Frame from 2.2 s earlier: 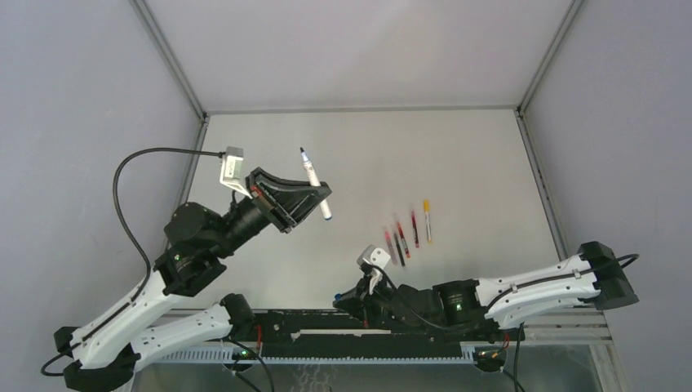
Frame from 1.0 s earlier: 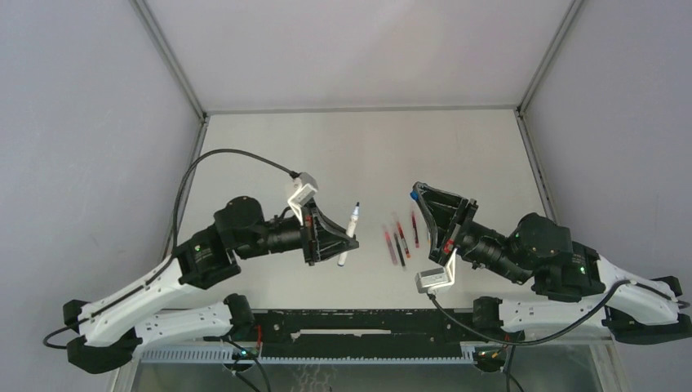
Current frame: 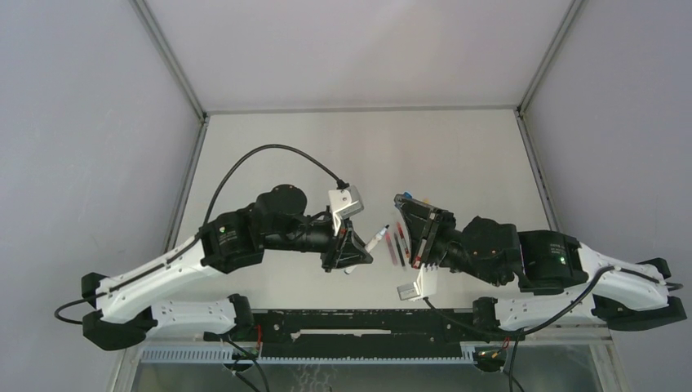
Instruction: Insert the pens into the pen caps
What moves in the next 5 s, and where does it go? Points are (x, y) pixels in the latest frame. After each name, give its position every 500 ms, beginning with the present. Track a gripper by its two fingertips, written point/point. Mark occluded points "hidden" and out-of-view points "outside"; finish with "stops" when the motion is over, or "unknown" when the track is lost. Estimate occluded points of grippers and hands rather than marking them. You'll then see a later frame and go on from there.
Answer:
white marker pen body: (367, 250) (369, 248) (371, 246) (372, 245) (374, 244) (371, 249) (362, 269) (355, 277) (355, 272) (363, 253) (354, 236)
blue marker cap: (405, 199) (402, 205) (398, 210) (397, 213) (395, 215) (391, 221) (383, 243) (376, 253) (374, 247) (376, 227) (360, 210)
robot's left gripper: (370, 255)/(371, 259) (372, 256)/(373, 259) (374, 253)/(375, 256) (375, 251)/(376, 254) (378, 249)/(380, 252) (378, 250)/(379, 253) (366, 272)/(367, 275) (356, 281)/(357, 284) (360, 277)/(361, 279) (369, 256)/(370, 258) (365, 240)/(366, 242)
robot's right gripper: (398, 199)/(398, 199) (392, 210)/(392, 210) (392, 212)/(392, 212) (391, 213)/(391, 213) (388, 217)/(388, 217) (385, 222)/(385, 222) (374, 249)/(374, 249) (364, 260)/(364, 260) (368, 253)/(367, 253) (369, 249)/(362, 249) (381, 243)/(372, 239)

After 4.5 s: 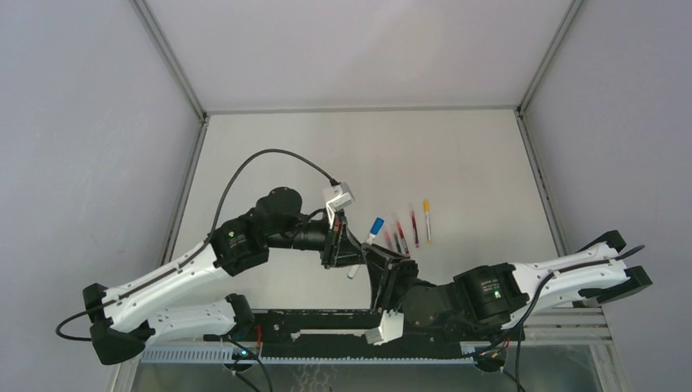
white marker pen body: (363, 252) (354, 236) (348, 225) (349, 225) (358, 232) (358, 236) (354, 246) (353, 243) (353, 231) (357, 236) (369, 247)
blue marker cap: (376, 226) (360, 210) (350, 198) (351, 198) (362, 204) (363, 209) (357, 219) (356, 217) (351, 205) (351, 211) (360, 223)
robot's left gripper: (369, 255)/(370, 258) (365, 240)/(366, 242) (353, 223)/(354, 225) (356, 226)/(357, 229) (365, 234)/(366, 237) (366, 238)/(367, 240) (358, 250)/(359, 252) (363, 244)/(364, 246) (360, 233)/(361, 235) (363, 234)/(365, 234) (376, 249)/(378, 248)
robot's right gripper: (369, 249)/(362, 249) (382, 243)/(373, 239) (369, 242)/(384, 214) (367, 191)/(378, 186) (355, 204)/(363, 200) (361, 203)/(361, 203) (350, 221)/(350, 221) (353, 213)/(358, 210) (375, 211)/(385, 203) (407, 218)/(418, 217) (409, 229)/(421, 229)

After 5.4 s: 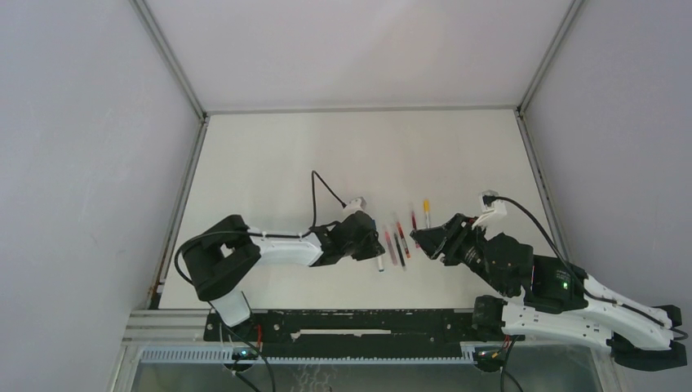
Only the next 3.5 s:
robot's left gripper: (380, 250)/(382, 249) (382, 250)/(385, 249) (381, 251)/(386, 249) (370, 234)/(381, 233) (280, 197)/(308, 198) (208, 220)/(239, 213) (208, 224)/(242, 217) unknown
robot's right gripper: (412, 232)/(425, 233) (413, 232)/(425, 234) (413, 232)/(425, 233) (417, 230)/(431, 232) (428, 228)/(448, 224) (460, 222)/(487, 216) (477, 225)/(503, 221) unknown

